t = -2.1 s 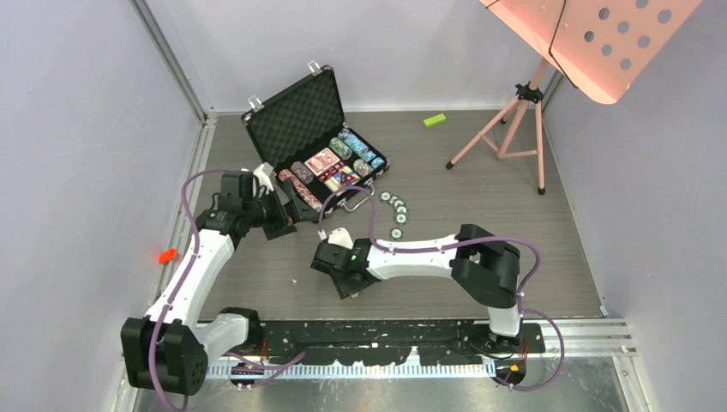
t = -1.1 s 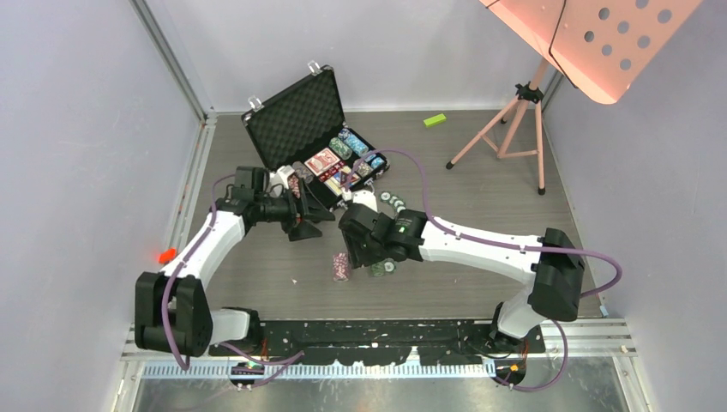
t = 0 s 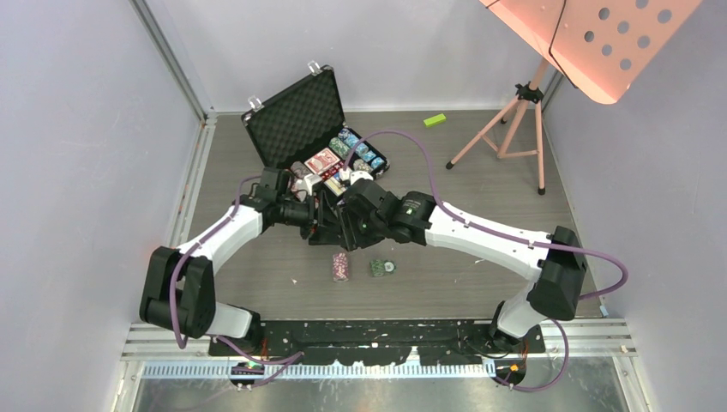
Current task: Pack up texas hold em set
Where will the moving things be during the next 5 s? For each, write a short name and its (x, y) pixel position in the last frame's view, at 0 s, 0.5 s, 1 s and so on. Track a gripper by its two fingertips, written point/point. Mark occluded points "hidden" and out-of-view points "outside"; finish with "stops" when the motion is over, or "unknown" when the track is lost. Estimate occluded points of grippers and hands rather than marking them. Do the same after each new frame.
small red chip stack: hidden hidden (335, 234) hidden hidden hidden hidden hidden hidden (312, 206) (312, 206)
robot's left gripper: (343, 242)/(350, 233) (347, 238)/(347, 238) (333, 210)/(333, 211) (328, 203)/(328, 203) (321, 193)/(322, 194) (324, 199)/(324, 200) (321, 198)/(322, 198) (320, 204)/(321, 204) (316, 198)/(323, 203) (305, 181)/(329, 194) (283, 225)/(314, 218)
robot's right gripper: (343, 243)/(357, 238) (334, 243)/(360, 234) (369, 229)/(398, 223) (383, 219)/(412, 213) (383, 222)/(412, 215) (384, 221)/(412, 214) (385, 219)/(414, 213) (382, 221)/(410, 215) (380, 220)/(407, 214) (379, 222)/(408, 216) (395, 214)/(429, 214)

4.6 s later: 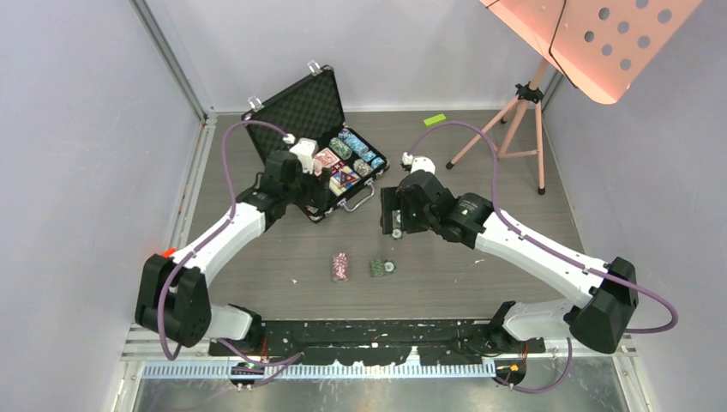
purple chip stack: (341, 266) (341, 266) (341, 267) (345, 268) (347, 269) (341, 251) (331, 217) (321, 201) (316, 189) (319, 185) (321, 184)
robot's left gripper: (297, 187)/(328, 194) (295, 241)/(324, 231) (327, 262)/(350, 253) (335, 263)/(352, 258) (339, 268)/(354, 264) (335, 248)/(348, 245) (320, 212)/(332, 205) (312, 197)/(323, 188) (306, 186)/(316, 177) (310, 182)/(319, 173) (314, 188)/(322, 179)
robot's right gripper: (383, 221)/(416, 217) (396, 216)/(430, 218) (397, 219)/(430, 221) (398, 218)/(431, 221) (399, 218)/(431, 221) (399, 219)/(432, 221) (403, 220)/(436, 222) (408, 217)/(441, 220) stops

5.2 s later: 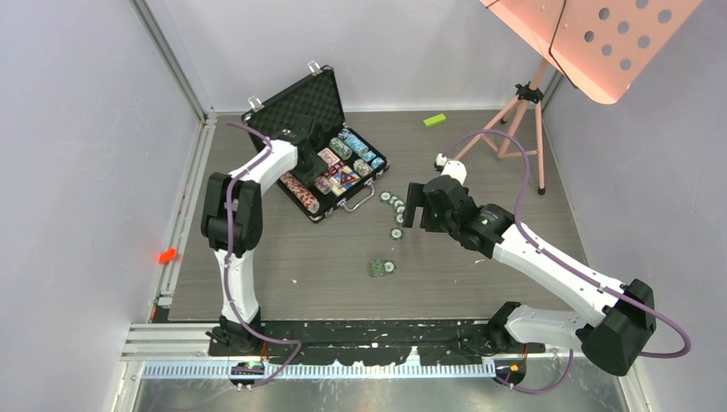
robot's left gripper: (313, 184)/(322, 175) (308, 185)/(317, 177) (305, 181)/(320, 168) (306, 172)/(330, 157) (336, 190)/(359, 183) (363, 195)/(373, 188) (365, 208)/(372, 198) (364, 220)/(373, 211) (353, 265)/(378, 259) (307, 236)/(330, 221) (282, 236)/(304, 216)
robot's right gripper: (405, 214)/(438, 216) (406, 214)/(439, 216) (405, 214)/(438, 217) (405, 214)/(437, 217) (413, 212)/(446, 217) (404, 227)/(434, 229) (400, 226)/(422, 232) (397, 225)/(415, 232) (407, 231)/(428, 238) (387, 245)/(410, 246) (371, 258)/(389, 257)

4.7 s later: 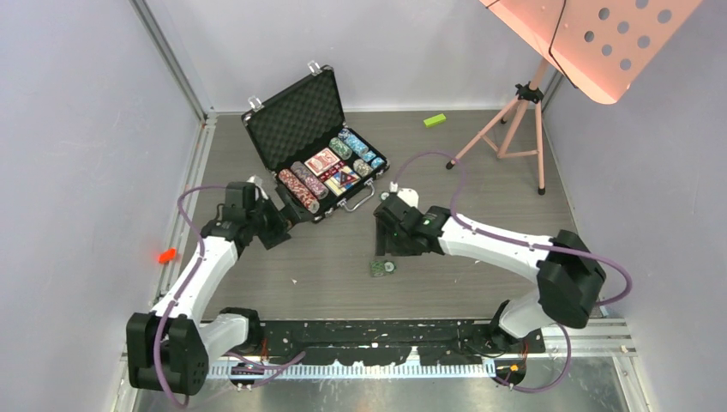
robot's left gripper: (291, 235)/(312, 216) (281, 235)/(303, 216) (281, 234)/(303, 215) (288, 238)/(304, 218) (302, 230)/(315, 210) (302, 226)/(313, 208) (309, 221)/(318, 208) (310, 219)/(316, 210) (304, 235)/(305, 234) (293, 233)/(296, 230) (296, 233)/(299, 230)
robot's right gripper: (379, 250)/(401, 250) (371, 259)/(387, 258) (369, 268)/(386, 266) (371, 263)/(375, 262) (370, 263)/(386, 261) (371, 271)/(387, 270) (371, 269)/(386, 267) (373, 253)/(388, 251) (365, 207)/(380, 205) (357, 174)/(371, 171) (353, 159)/(365, 155)

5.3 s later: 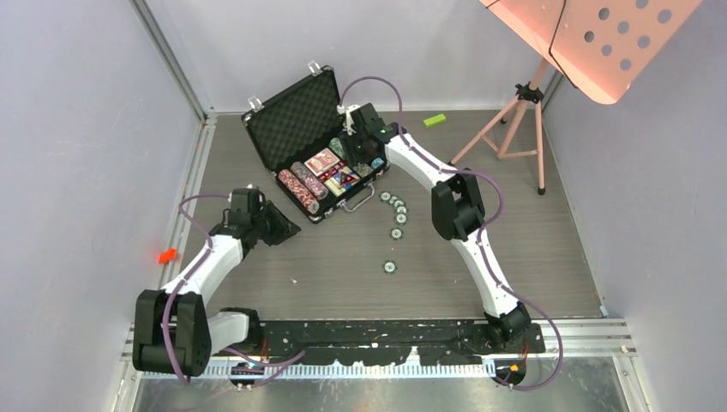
robot's left gripper: (295, 231)/(298, 228) (295, 231)/(298, 228) (295, 231)/(298, 228) (295, 231)/(298, 228) (295, 231)/(298, 228) (295, 231)/(298, 228) (295, 232)/(299, 229) (297, 231)/(307, 222) (294, 224)/(314, 207) (284, 215)/(300, 195) (288, 205)/(297, 191)
robot's right gripper: (349, 162)/(360, 157) (345, 158)/(356, 152) (340, 152)/(350, 145) (341, 160)/(351, 152) (347, 166)/(356, 158) (351, 164)/(360, 156) (345, 160)/(363, 147) (359, 158)/(380, 149) (374, 146)/(399, 144) (377, 136)/(393, 139) (376, 146)/(385, 149)

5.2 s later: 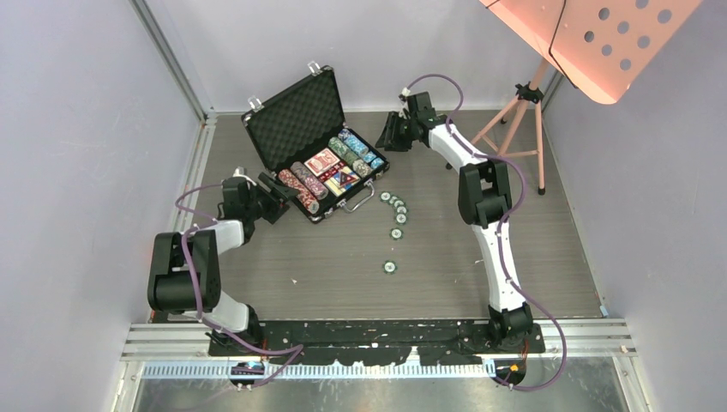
black poker set case: (316, 146) (316, 146) (316, 146) (317, 147) (319, 149) (320, 151) (321, 152) (323, 153) (327, 155) (328, 162) (327, 164)
small red chip stack: (312, 206) (312, 206) (312, 206) (310, 207) (307, 210) (305, 211) (303, 211) (303, 212) (305, 213) (306, 222) (306, 224)
purple chip stack: (318, 188) (318, 188) (318, 188) (317, 190) (315, 192) (313, 194) (313, 194) (313, 195) (316, 197) (317, 205) (316, 207)
green chip stack: (351, 158) (351, 158) (351, 158) (352, 161) (354, 166) (355, 170) (355, 172) (357, 174) (361, 175) (361, 183) (361, 184)
green and white chip: (385, 197) (385, 197) (385, 197) (385, 197) (385, 197) (385, 198) (386, 199) (387, 202) (388, 207) (391, 214) (391, 215)
robot's left gripper: (288, 205)/(297, 190) (288, 205)/(297, 191) (290, 208)/(298, 195) (291, 209)/(298, 198) (292, 216)/(298, 206) (295, 223)/(299, 216) (295, 226)/(300, 219) (297, 224)/(301, 220) (299, 224)/(302, 220) (298, 234)/(302, 231) (294, 227)/(299, 223)
robot's right gripper: (375, 147)/(383, 149) (374, 150)/(380, 152) (373, 152)/(377, 154) (375, 154)/(379, 155) (381, 164)/(383, 165) (380, 167)/(383, 168) (381, 173)/(384, 173) (382, 174)/(385, 174) (387, 178)/(389, 179) (387, 186)/(391, 187) (395, 175)/(407, 179)

